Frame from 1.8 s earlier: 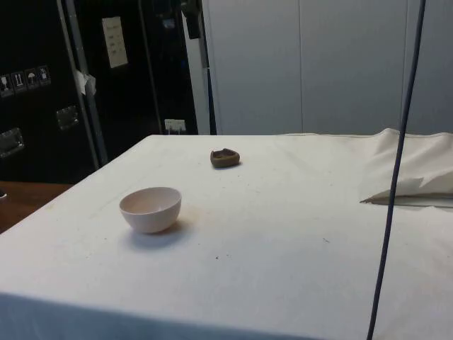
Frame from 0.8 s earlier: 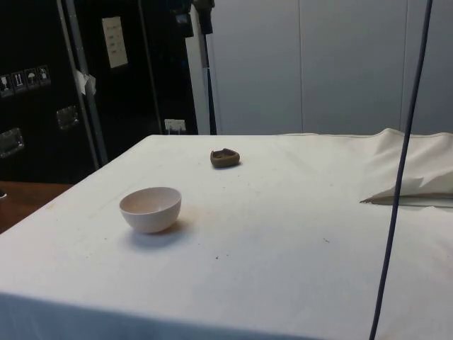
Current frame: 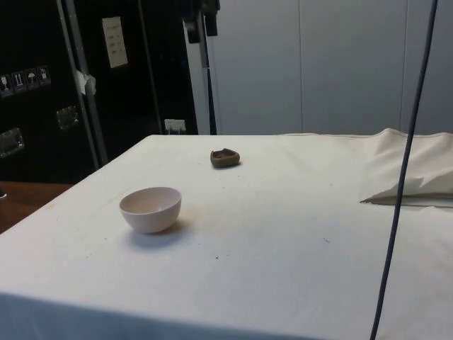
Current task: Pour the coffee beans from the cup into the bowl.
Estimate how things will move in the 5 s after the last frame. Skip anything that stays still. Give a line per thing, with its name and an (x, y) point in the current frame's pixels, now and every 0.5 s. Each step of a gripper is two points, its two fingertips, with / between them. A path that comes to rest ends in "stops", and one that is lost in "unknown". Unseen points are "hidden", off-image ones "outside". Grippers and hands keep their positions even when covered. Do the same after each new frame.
black robot gripper: (194, 41)/(212, 34) (196, 52)/(215, 43) (198, 62)/(219, 52) (200, 72)/(223, 60) (202, 79)/(226, 67) (204, 82)/(230, 70) (205, 85)/(233, 73) (205, 86)/(235, 74) (205, 87)/(237, 76) (204, 89)/(239, 77) (204, 93)/(240, 81)

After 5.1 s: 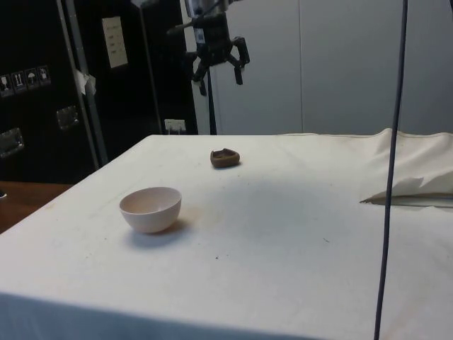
black robot gripper: (204, 94)/(240, 83) (204, 99)/(241, 89) (205, 102)/(241, 91) (204, 106)/(242, 96) (204, 110)/(243, 102) (205, 114)/(243, 107) (205, 118)/(243, 112) (205, 119)/(243, 115) (207, 123)/(243, 119) (209, 127)/(245, 124) (211, 129)/(244, 128)

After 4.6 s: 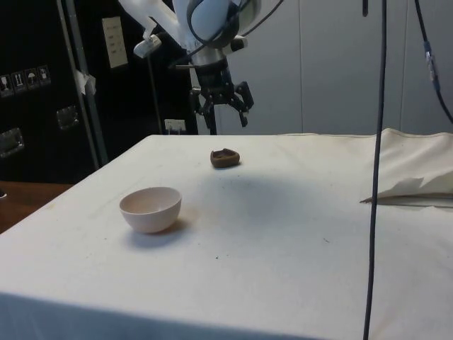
black robot gripper: (210, 127)/(245, 125) (211, 130)/(244, 129) (212, 132)/(243, 132) (214, 133)/(243, 134) (215, 134)/(244, 137) (217, 136)/(245, 140) (217, 140)/(243, 145) (217, 143)/(242, 149) (218, 145)/(242, 153) (219, 147)/(242, 156) (220, 149)/(242, 158)

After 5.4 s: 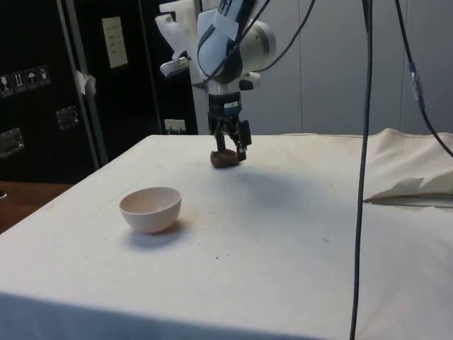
small brown cup: (225, 158) (225, 158) (225, 158) (225, 158) (225, 158) (226, 158) (224, 154) (221, 143) (218, 131) (214, 120) (209, 110)
black robot gripper: (222, 151)/(242, 159) (222, 151)/(241, 160) (222, 151)/(240, 161) (224, 155)/(240, 163) (227, 157)/(236, 163) (229, 158)/(234, 162) (227, 154)/(233, 158) (226, 143)/(231, 146) (223, 130)/(228, 134) (220, 118)/(226, 122) (217, 107)/(223, 111)

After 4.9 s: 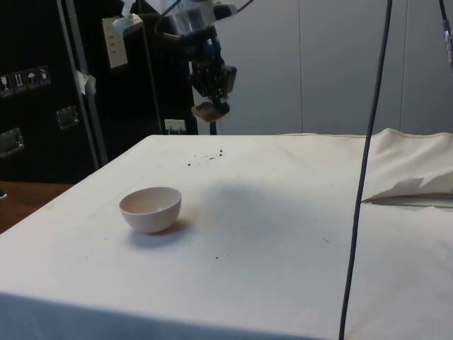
small brown cup: (210, 111) (204, 106) (198, 102) (192, 97) (186, 98) (180, 98) (178, 97) (176, 96) (175, 96) (172, 96) (169, 98)
black robot gripper: (218, 108)/(224, 112) (214, 103)/(220, 106) (210, 98)/(216, 101) (205, 92)/(212, 95) (200, 93)/(207, 96) (197, 93)/(204, 96) (194, 91)/(202, 94) (192, 91)/(201, 93) (191, 90)/(199, 92) (189, 90)/(197, 92) (185, 91)/(194, 93)

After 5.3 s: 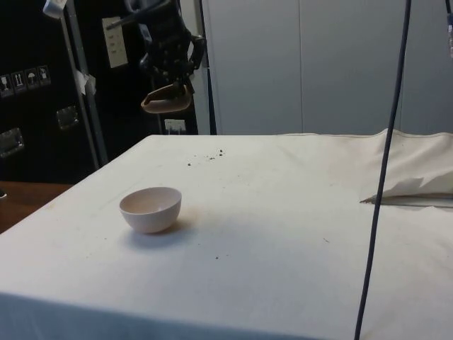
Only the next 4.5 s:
small brown cup: (167, 99) (163, 101) (160, 106) (158, 112) (156, 118) (157, 116) (158, 114) (159, 113) (152, 116) (146, 118)
black robot gripper: (183, 92)/(191, 93) (179, 94)/(186, 95) (175, 99)/(182, 100) (172, 105)/(178, 106) (168, 110)/(175, 112) (168, 108)/(174, 109) (167, 106)/(173, 107) (166, 106)/(172, 106) (158, 106)/(165, 106) (152, 107)/(158, 107)

